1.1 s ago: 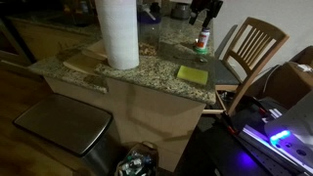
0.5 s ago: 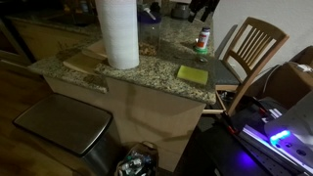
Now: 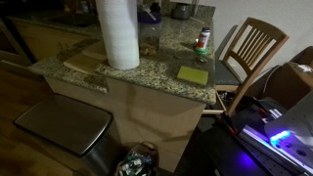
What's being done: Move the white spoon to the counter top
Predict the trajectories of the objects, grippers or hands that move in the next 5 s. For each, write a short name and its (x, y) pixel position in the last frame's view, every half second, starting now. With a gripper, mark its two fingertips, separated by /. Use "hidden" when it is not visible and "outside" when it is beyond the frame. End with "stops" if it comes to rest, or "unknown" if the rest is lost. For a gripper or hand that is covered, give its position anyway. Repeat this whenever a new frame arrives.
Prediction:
white plastic spoon: (149, 13) (149, 13) (149, 13) (149, 13) (149, 13) (151, 14) (159, 9) hidden hidden (228, 35) (225, 49)
gripper: outside outside (167, 3)/(149, 0) (166, 23)/(148, 21) (163, 23)/(150, 22) (160, 25)/(157, 25) (168, 25)/(166, 25) (189, 3)/(188, 3) (231, 6)/(231, 5) (246, 43)/(245, 43) (242, 56)/(241, 57)

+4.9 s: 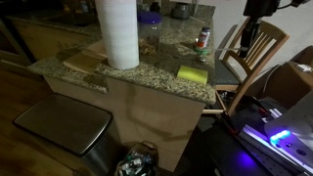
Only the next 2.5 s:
white plastic spoon: (225, 49) (224, 49) (215, 48) (206, 48) (185, 50) (186, 58)
gripper: (242, 56)/(242, 56) (241, 56)/(241, 56) (246, 57)/(246, 58) (222, 55)/(222, 55) (194, 57)/(193, 58) (204, 65)/(204, 66)

